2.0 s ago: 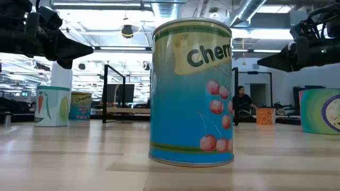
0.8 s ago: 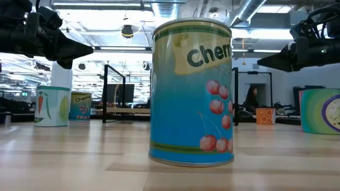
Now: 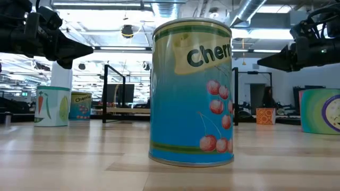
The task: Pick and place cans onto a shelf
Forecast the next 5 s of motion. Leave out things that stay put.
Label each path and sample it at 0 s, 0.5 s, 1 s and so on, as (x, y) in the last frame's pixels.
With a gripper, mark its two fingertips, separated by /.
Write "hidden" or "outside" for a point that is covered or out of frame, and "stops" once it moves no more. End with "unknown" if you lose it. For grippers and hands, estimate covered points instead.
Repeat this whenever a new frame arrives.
robot's right gripper: (258, 65)/(257, 65) (257, 65)/(257, 65) (257, 55)/(257, 56) (253, 30)/(253, 30) (278, 52)/(278, 53) (310, 77)/(323, 79) (295, 93)/(308, 91) (299, 98)/(304, 97) (232, 47)/(233, 48) (173, 38)/(173, 39) (189, 76)/(190, 76)

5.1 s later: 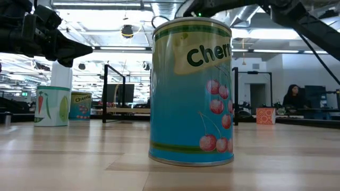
robot's right gripper: (192, 79)/(192, 79) (195, 82)/(195, 82) (195, 82)/(196, 82) (195, 82)/(196, 82) (192, 82)/(192, 82) (184, 81)/(184, 81) (194, 88)/(194, 88) (196, 91)/(197, 91) (195, 92)/(198, 91) (194, 76)/(198, 76) (163, 53)/(164, 53)

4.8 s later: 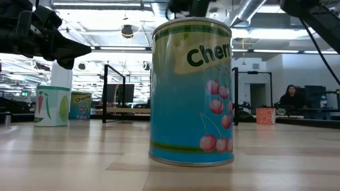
orange can: hidden hidden hidden hidden hidden hidden hidden hidden hidden (16, 81) (164, 68)
robot's left gripper: (90, 52)/(90, 52) (87, 50)/(87, 50) (79, 45)/(79, 44) (74, 40)/(74, 40) (50, 53)/(50, 53) outside outside outside outside (10, 55)/(10, 54) (159, 52)/(159, 52)
robot's right gripper: (184, 59)/(184, 59) (134, 64)/(134, 64) (130, 57)/(130, 57) (181, 55)/(181, 55) (213, 63)/(213, 63) (223, 73)/(223, 73) (223, 71)/(223, 71) (223, 71)/(223, 71) (223, 72)/(223, 72) (224, 75)/(224, 75) (225, 83)/(225, 83)

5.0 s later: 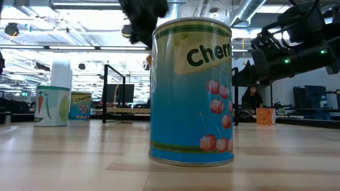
robot's left gripper: (159, 52)/(159, 52) (176, 81)/(176, 81) (179, 95)/(179, 95) (182, 95)/(183, 95) (189, 81)/(189, 81) (196, 59)/(196, 59) (157, 48)/(157, 48) (90, 51)/(90, 51) (80, 83)/(80, 83) (82, 91)/(82, 92) (83, 95)/(83, 96)
robot's right gripper: (225, 83)/(225, 83) (224, 85)/(224, 85) (223, 85)/(223, 85) (223, 85)/(223, 85) (222, 85)/(223, 85) (226, 88)/(226, 88) (234, 87)/(234, 87) stops

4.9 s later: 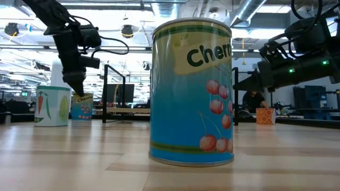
blue cherries can: (82, 107) (79, 105) (97, 53) (136, 64) (158, 78) (157, 92) (158, 95) stops
robot's left gripper: (82, 95)/(82, 96) (82, 91)/(82, 91) (98, 41)/(98, 41) (141, 28)/(141, 28) (157, 69)/(157, 69) (159, 78)/(159, 78) (160, 83)/(160, 83) (159, 83)/(160, 83) (161, 75)/(162, 75) (167, 74)/(167, 74) (173, 79)/(173, 79)

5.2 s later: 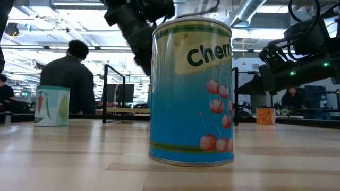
flat teal tin: hidden hidden hidden hidden hidden hidden (137, 91) (139, 90) (138, 92) (137, 94) (136, 98)
robot's left gripper: (168, 88)/(168, 88) (165, 96)/(162, 96) (162, 102)/(159, 103) (164, 118)/(160, 120) (168, 90)/(168, 90) (146, 75)/(146, 75) (141, 87)/(141, 87) (143, 87)/(143, 87) (140, 87)/(140, 87) (139, 95)/(139, 95) (138, 98)/(138, 98)

